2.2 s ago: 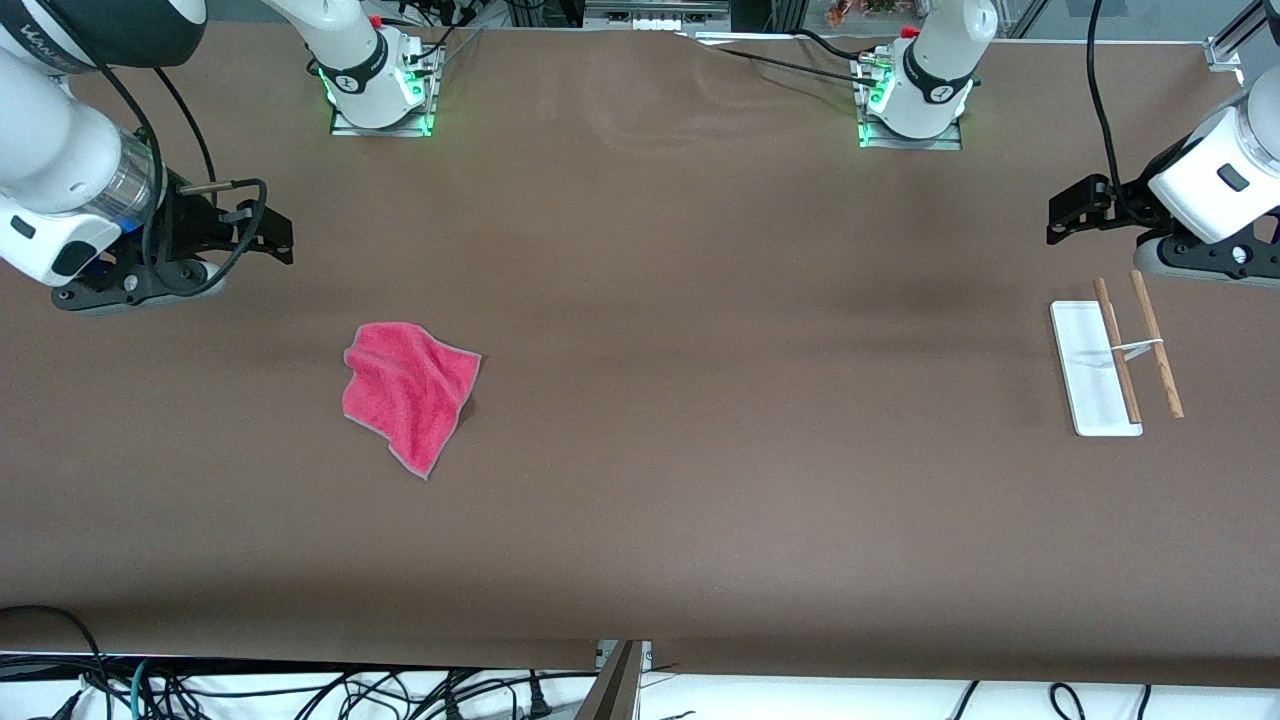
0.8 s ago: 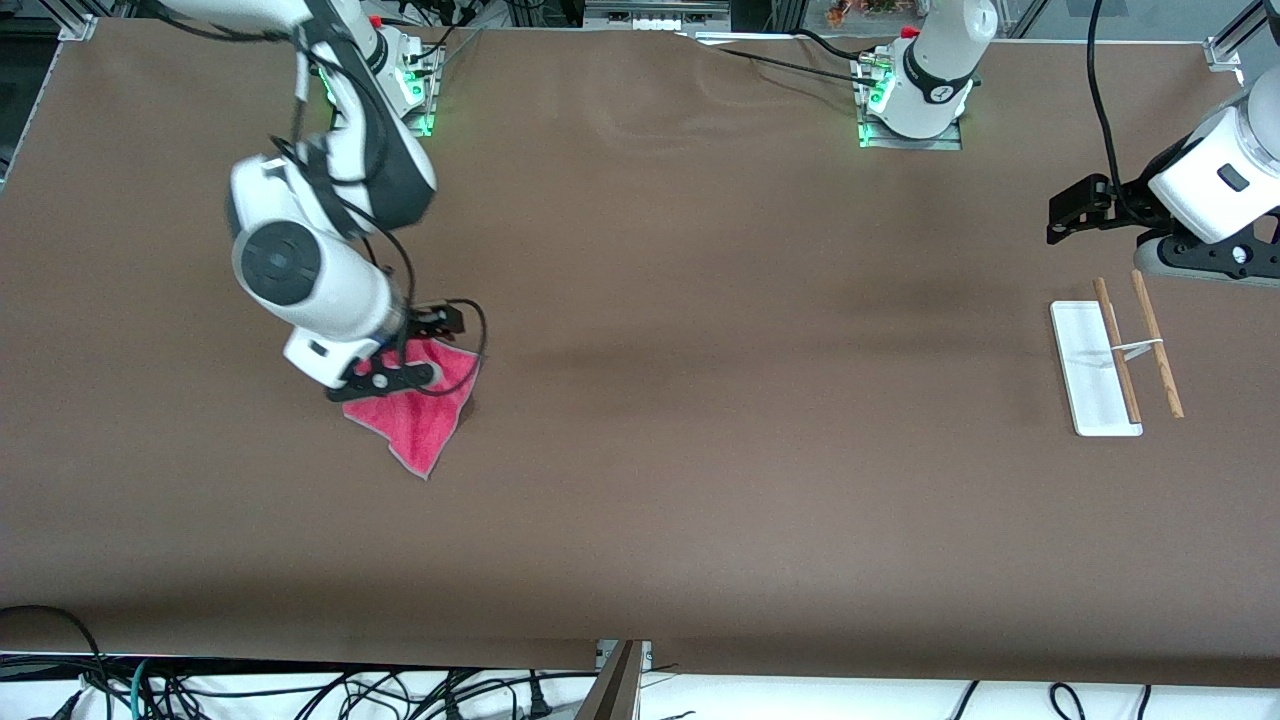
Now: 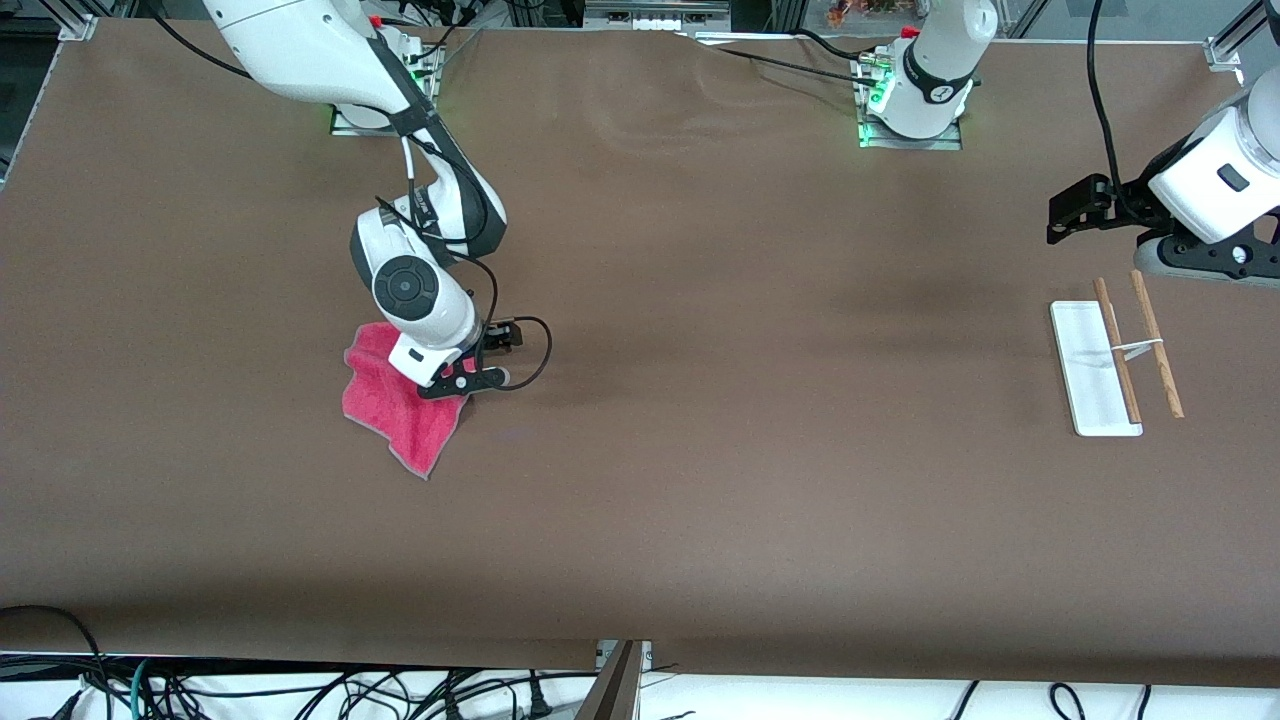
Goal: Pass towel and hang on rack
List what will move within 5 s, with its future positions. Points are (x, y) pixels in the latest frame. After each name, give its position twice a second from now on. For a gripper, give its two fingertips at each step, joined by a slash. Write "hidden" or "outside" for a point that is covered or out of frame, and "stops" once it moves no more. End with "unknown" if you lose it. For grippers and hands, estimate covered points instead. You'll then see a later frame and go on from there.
pink and grey towel: (410, 394) (410, 394) (410, 394) (410, 394) (410, 394) (410, 394) (413, 396) (431, 390) (523, 320) (576, 250) (644, 206)
robot's left gripper: (1052, 235)/(1134, 244) (1052, 235)/(1134, 244) (1052, 235)/(1134, 244) (1052, 234)/(1134, 243) (1052, 233)/(1134, 243) (1052, 233)/(1134, 243) (1052, 233)/(1134, 243) (1052, 233)/(1134, 243) (1057, 234)/(1139, 243) (1047, 234)/(1128, 242) (996, 228)/(1064, 244)
robot's right gripper: (453, 356)/(504, 347) (455, 355)/(501, 346) (458, 362)/(500, 354) (465, 362)/(492, 356) (461, 364)/(486, 359) (467, 363)/(480, 360) (471, 362)/(472, 362) (458, 329)/(459, 329) (491, 257)/(492, 257) (563, 182)/(564, 182) (646, 116)/(647, 116)

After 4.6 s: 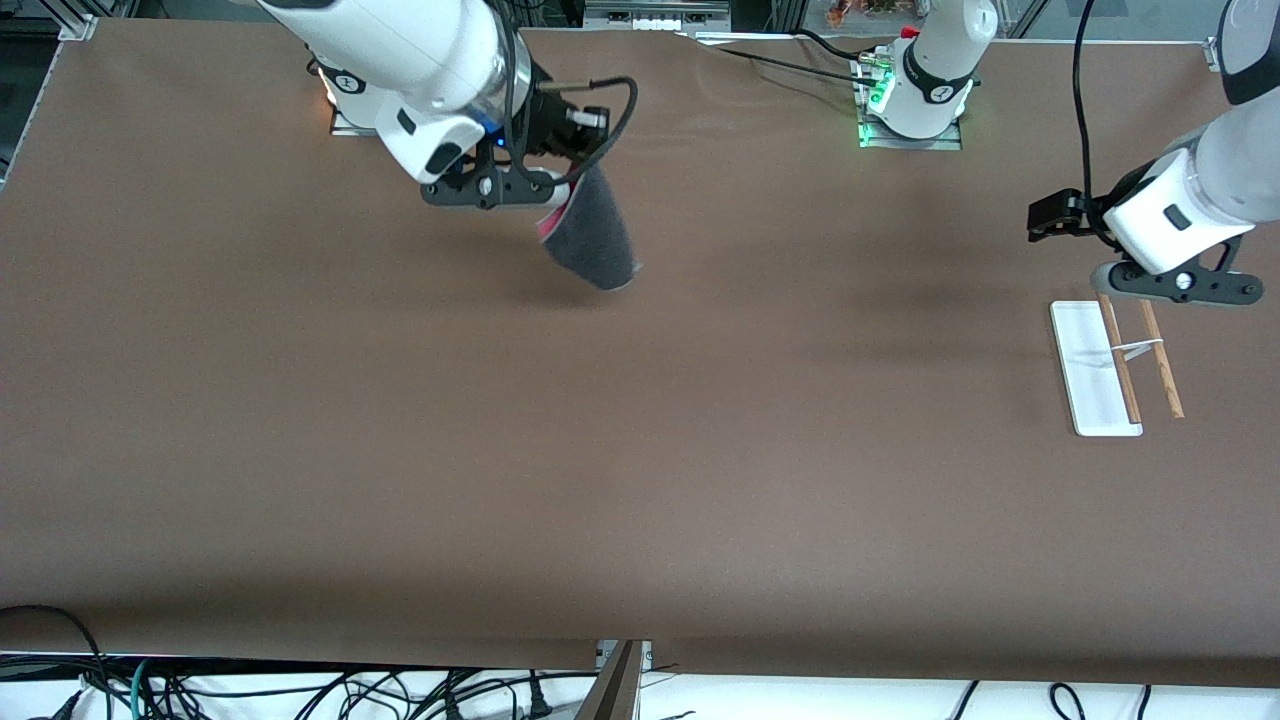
pink and grey towel: (590, 230) (666, 196) (734, 176) (740, 188) (746, 200) (739, 201) (733, 203) (726, 204) (733, 199) (772, 265) (815, 287)
robot's left gripper: (1034, 232)/(1113, 241) (990, 236)/(1054, 260) (965, 242)/(990, 293) (900, 226)/(899, 289) (821, 238)/(819, 304) (775, 221)/(767, 287) (758, 214)/(748, 279) (749, 225)/(742, 268) (754, 248)/(753, 251) (755, 247)/(755, 249) (763, 244)/(762, 245)
robot's right gripper: (584, 157)/(585, 157) (675, 105)/(676, 105) (752, 76)/(753, 76) (768, 77)/(769, 77) (772, 100)/(773, 100) (773, 109)/(774, 109) (773, 109)/(774, 109) (773, 109)/(774, 109) (773, 109)/(774, 109) (753, 111)/(785, 114) (647, 155)/(696, 168)

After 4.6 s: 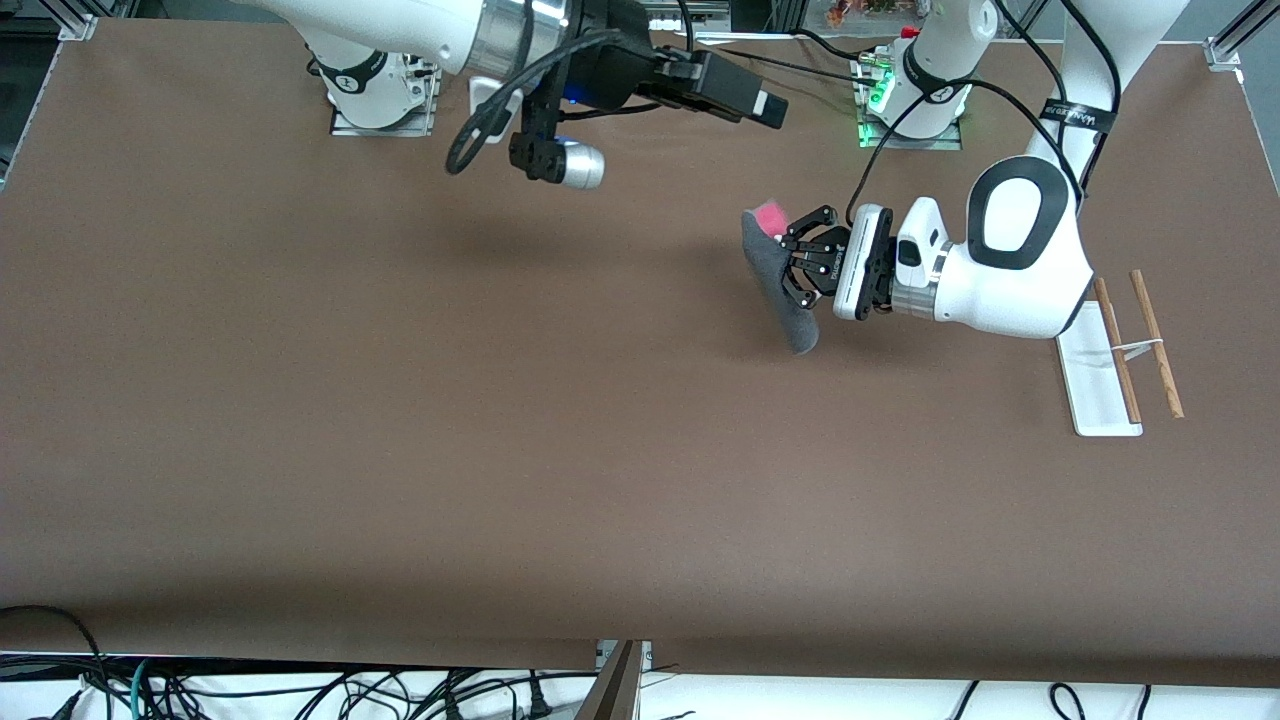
pink and grey towel: (778, 276) (822, 289) (865, 302) (966, 312) (1080, 316) (1132, 326) (1144, 336) (1136, 340) (1133, 345) stops
robot's left gripper: (756, 247)/(755, 249) (769, 245)/(769, 246) (866, 249)/(866, 251) (1013, 272)/(1013, 274) (1128, 265)/(1128, 267) (1191, 278)/(1192, 279) (1227, 296)/(1228, 298) (1215, 307)/(1215, 308) (1213, 327)/(1213, 328) (1199, 341)/(1199, 342) (1196, 335)/(1205, 357)
robot's right gripper: (745, 112)/(783, 117) (624, 162)/(674, 170) (427, 256)/(482, 250) (266, 299)/(337, 292) (183, 299)/(263, 292) (166, 287)/(248, 281) (167, 286)/(249, 280) (166, 282)/(249, 276) stops

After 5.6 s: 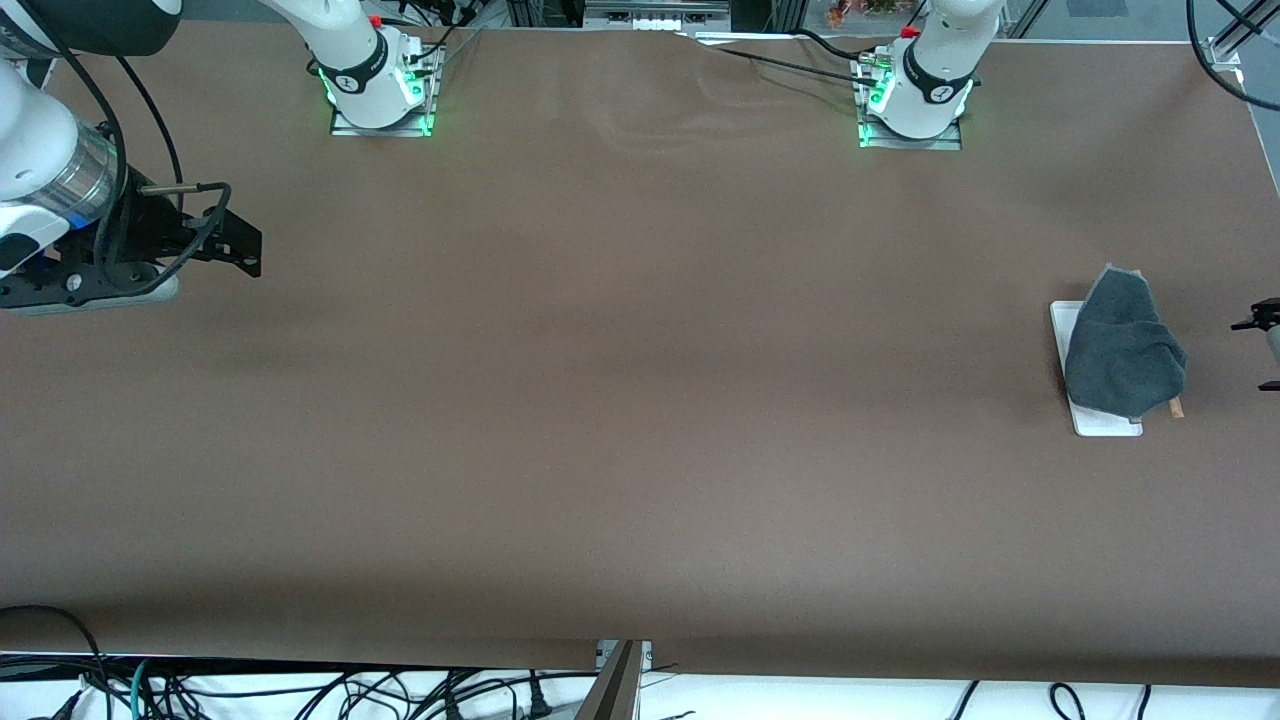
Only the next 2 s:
robot's left gripper: (1239, 328)/(1265, 382) (1235, 291)/(1278, 350) (1144, 270)/(1205, 319) (1070, 244)/(1143, 280) (1074, 288)/(1152, 303)
robot's right gripper: (171, 279)/(255, 270) (167, 279)/(252, 271) (133, 282)/(216, 280) (139, 277)/(222, 274) (151, 270)/(232, 267)

